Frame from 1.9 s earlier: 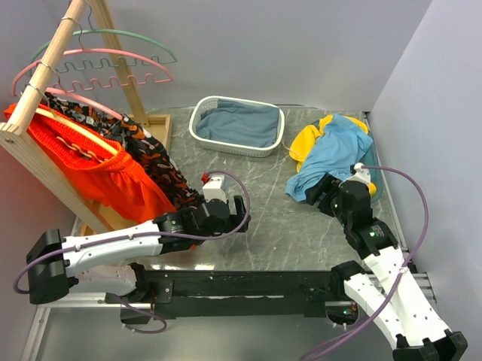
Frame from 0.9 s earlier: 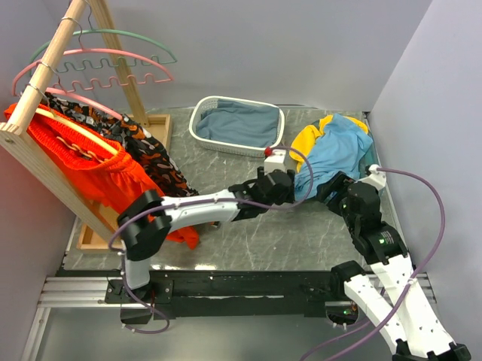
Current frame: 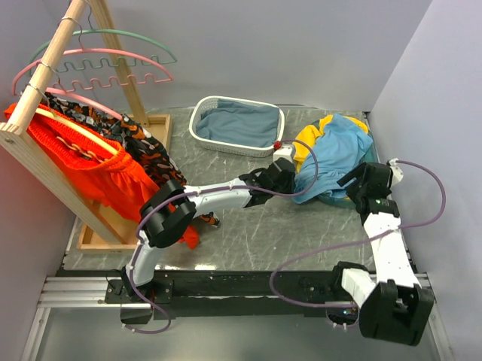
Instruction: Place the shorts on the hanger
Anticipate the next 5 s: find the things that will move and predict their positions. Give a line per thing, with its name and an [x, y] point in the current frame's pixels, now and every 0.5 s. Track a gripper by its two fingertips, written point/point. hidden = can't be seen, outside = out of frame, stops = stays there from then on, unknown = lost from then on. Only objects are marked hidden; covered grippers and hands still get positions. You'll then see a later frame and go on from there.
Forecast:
light blue shorts: [334, 158] [334, 158] [332, 151] [327, 149] [301, 162] [278, 216] [276, 221] stops
robot's left gripper: [291, 186]/[294, 186] [292, 184]/[292, 184] [294, 167]/[294, 167] [281, 121]/[281, 121] [247, 90]/[247, 90] [243, 177]/[246, 177] [227, 197]/[246, 197] [223, 146]/[244, 139] [207, 90]/[226, 78] [185, 75]/[202, 63] [164, 74]/[179, 60]
robot's right gripper: [343, 180]/[358, 197] [341, 180]/[349, 191] [354, 167]/[354, 167] [375, 113]/[375, 113] [365, 80]/[365, 80] [316, 175]/[319, 176] [286, 142]/[300, 143] [276, 128]/[288, 129] [271, 166]/[282, 168] [267, 179]/[277, 181] [263, 184]/[273, 185]

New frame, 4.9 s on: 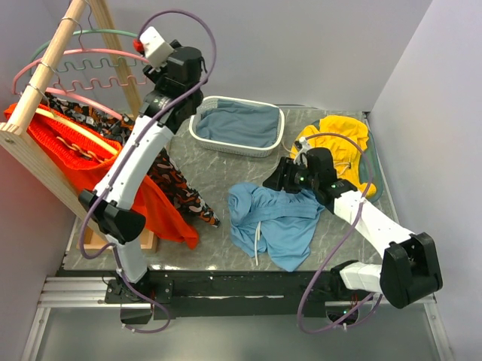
pink hanger: [92, 68] [92, 68] [92, 68] [92, 68] [89, 65] [88, 59] [105, 56] [126, 61] [157, 78] [199, 112] [228, 163]
robot's left gripper: [168, 74]/[183, 61] [153, 72]/[166, 57] [147, 69]/[159, 54] [146, 65]/[156, 52] [145, 55]/[151, 48] [150, 57]/[152, 56] [177, 61]/[178, 60] [201, 69]/[203, 68] [225, 86]/[226, 85] [261, 121]/[262, 121] [240, 217]/[241, 218]
robot's right gripper: [264, 183]/[274, 185] [262, 185]/[272, 187] [262, 186]/[272, 188] [262, 187]/[272, 188] [262, 187]/[272, 189] [262, 186]/[272, 187] [263, 185]/[273, 187] [264, 185]/[275, 186] [272, 179]/[283, 181] [291, 182]/[304, 186] [298, 208]/[310, 213]

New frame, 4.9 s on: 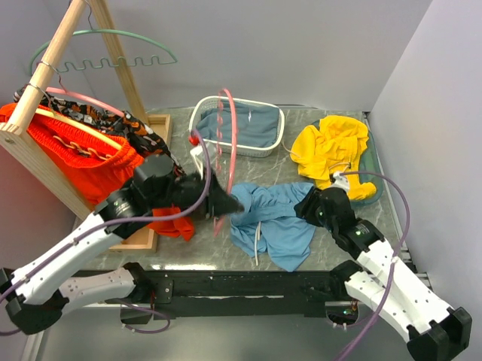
light blue shorts: [276, 221] [276, 221] [276, 221] [276, 221] [276, 221] [276, 220] [276, 219] [275, 218] [273, 217] [270, 213] [254, 193]
pink hanger: [227, 156] [234, 212] [238, 240] [241, 251] [240, 249] [240, 252] [246, 252] [251, 245] [253, 236] [252, 226] [244, 208]
robot's left gripper: [243, 206]/[244, 207] [229, 267]/[229, 268] [223, 292]/[222, 293] [223, 305]/[223, 306] [221, 305]/[220, 306] [219, 308]/[219, 309] [222, 311]/[222, 312] [232, 302]/[232, 303] [245, 290]/[245, 291] [255, 276]/[255, 277] [256, 261]/[256, 262]
robot's right gripper: [296, 206]/[307, 211] [307, 212]/[320, 220] [310, 210]/[316, 214] [306, 198]/[315, 203] [306, 209]/[321, 217] [309, 202]/[309, 202] [302, 180]/[302, 180] [294, 180]/[294, 180] [285, 175]/[285, 175] [268, 168]/[275, 170] [273, 182]/[282, 184]

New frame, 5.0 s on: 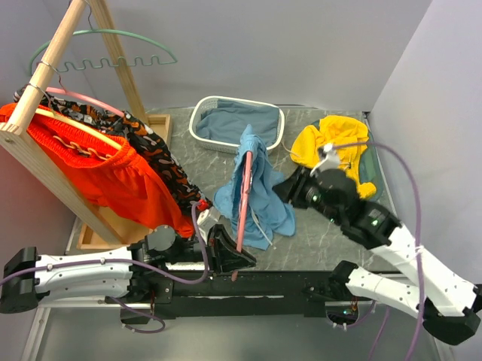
light blue shorts: [253, 192] [249, 189] [243, 173] [235, 158] [238, 159] [241, 158] [244, 154] [245, 158] [243, 170] [244, 176] [245, 178]
pink hanger: [243, 207] [242, 204] [241, 184] [244, 165] [249, 154] [249, 145] [252, 140] [251, 141] [249, 155] [255, 169] [257, 169]
robot's left gripper: [256, 261]/[256, 262] [256, 259]/[256, 260] [260, 249]/[260, 250] [274, 208]/[274, 209] [276, 194]/[277, 195] [277, 180]/[278, 181] [277, 180]/[277, 180] [278, 184]/[278, 184] [267, 196]/[267, 196] [270, 210]/[270, 210] [271, 209]/[272, 210]
robot's right gripper: [272, 186]/[281, 188] [241, 204]/[250, 205] [237, 203]/[237, 203] [254, 211]/[254, 211] [259, 215]/[259, 215] [257, 214]/[257, 214] [265, 214]/[265, 214] [270, 210]/[273, 211] [280, 202]/[291, 203] [254, 163]/[264, 164] [252, 159]/[252, 159]

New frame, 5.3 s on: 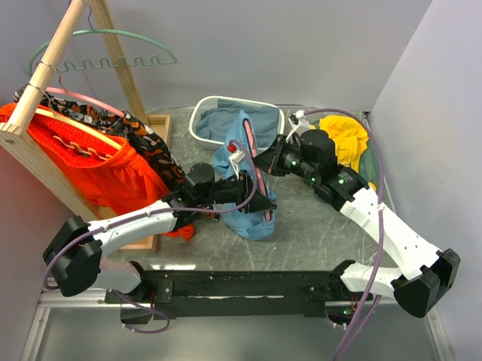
light blue shorts: [245, 178] [247, 177] [245, 174] [244, 170] [245, 170] [246, 168] [244, 162] [238, 154] stops
pink hanger: [257, 168] [259, 168] [257, 163] [252, 154] [252, 154] [253, 151] [247, 139] [236, 124] stops
robot's left gripper: [273, 203]/[276, 205] [273, 181]/[274, 182] [271, 176]/[271, 176] [269, 167]/[269, 167] [270, 169]/[270, 169] [273, 168]/[273, 168] [271, 152]/[271, 152] [267, 130]/[268, 130] [267, 131]/[268, 131] [267, 131]/[267, 131] [270, 134]/[273, 131]
robot's right gripper: [254, 160]/[254, 160] [257, 166]/[258, 166] [270, 163]/[286, 165] [272, 199]/[282, 202] [270, 197]/[276, 198] [283, 185]/[283, 185] [279, 180]/[293, 182] [275, 180]/[292, 174] [270, 167]/[286, 161] [272, 161]/[272, 161] [273, 158]/[277, 156]

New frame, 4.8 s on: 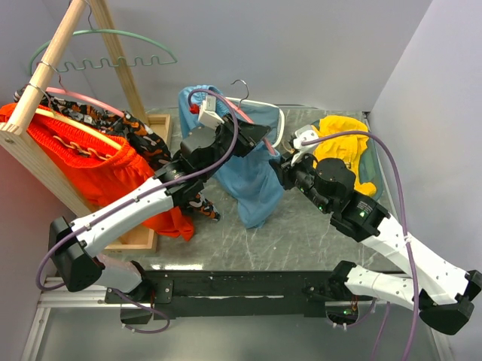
light blue shorts: [237, 155] [239, 157] [237, 155] [232, 149] [207, 136] [183, 125] [166, 116] [158, 113] [155, 114] [152, 120] [147, 124]
pink hanger: [235, 122] [238, 122] [234, 120] [223, 107] [188, 84] [150, 72] [122, 66] [105, 64] [100, 65] [95, 74] [88, 77]
robot's left gripper: [267, 131]/[270, 129] [274, 141]/[277, 139] [274, 139]/[274, 139] [271, 116]/[271, 116] [242, 88]/[242, 88] [204, 67]/[205, 67] [172, 55]/[172, 55] [146, 50]/[146, 49] [138, 50]/[138, 50] [134, 60]/[134, 54] [132, 83]/[135, 60]
robot's right gripper: [272, 159]/[276, 157] [273, 157]/[278, 155] [270, 151]/[290, 143] [302, 142]/[328, 141] [306, 147]/[332, 147] [301, 145]/[327, 144] [291, 142]/[318, 141] [286, 139]/[313, 136] [281, 139]/[308, 136] [275, 140]/[301, 137] [245, 144]/[269, 138]

